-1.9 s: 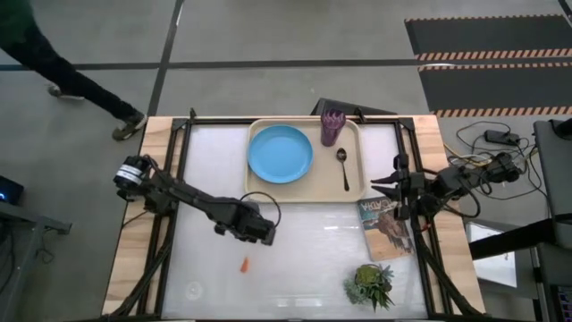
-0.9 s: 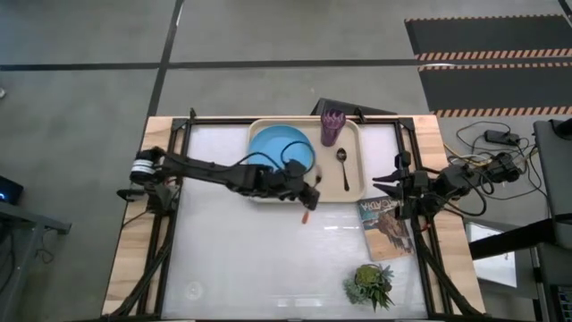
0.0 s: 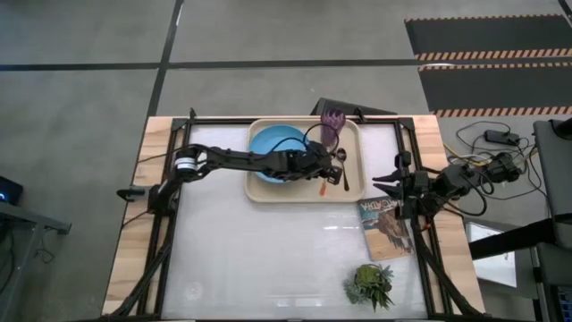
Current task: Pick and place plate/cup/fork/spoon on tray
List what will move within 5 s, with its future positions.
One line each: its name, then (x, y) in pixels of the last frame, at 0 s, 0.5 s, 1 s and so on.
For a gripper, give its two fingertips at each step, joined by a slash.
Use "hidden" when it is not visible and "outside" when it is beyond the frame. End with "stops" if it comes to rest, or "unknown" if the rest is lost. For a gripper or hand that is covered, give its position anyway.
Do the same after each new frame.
robot's left gripper: (328, 165)/(328, 165) (326, 159)/(326, 159) (324, 159)/(325, 159) (331, 165)/(332, 166) (309, 184)/(309, 186) (281, 174)/(281, 176) (270, 170)/(270, 172) (259, 160)/(259, 162) (253, 160)/(253, 162) stops
robot's right gripper: (372, 185)/(372, 182) (372, 185)/(372, 182) (372, 185)/(372, 182) (371, 179)/(371, 177) (358, 185)/(358, 185) (345, 181)/(345, 181) (331, 169)/(331, 169) (329, 163)/(329, 163) (326, 158)/(326, 158) stops

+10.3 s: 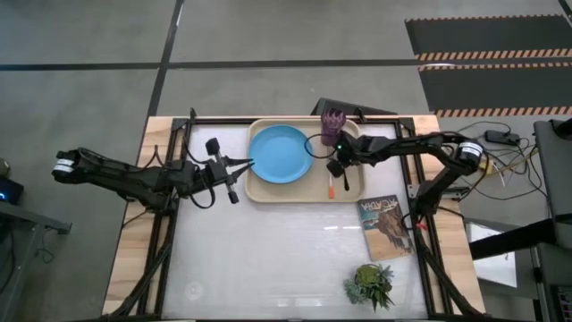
robot's left gripper: (253, 160)/(253, 161) (253, 160)/(253, 161) (253, 160)/(253, 161) (253, 160)/(253, 161) (253, 160)/(253, 161) (253, 160)/(253, 161) (252, 161)/(253, 162) (234, 180)/(234, 181) (223, 184)/(223, 185) (224, 190)/(224, 191) (226, 185)/(226, 187)
robot's right gripper: (336, 156)/(336, 156) (337, 157)/(337, 157) (338, 158)/(338, 158) (336, 158)/(336, 158) (337, 159)/(337, 159) (337, 158)/(337, 158) (335, 157)/(335, 157) (339, 171)/(339, 171) (361, 176)/(361, 176) (370, 176)/(370, 176) (365, 185)/(365, 185)

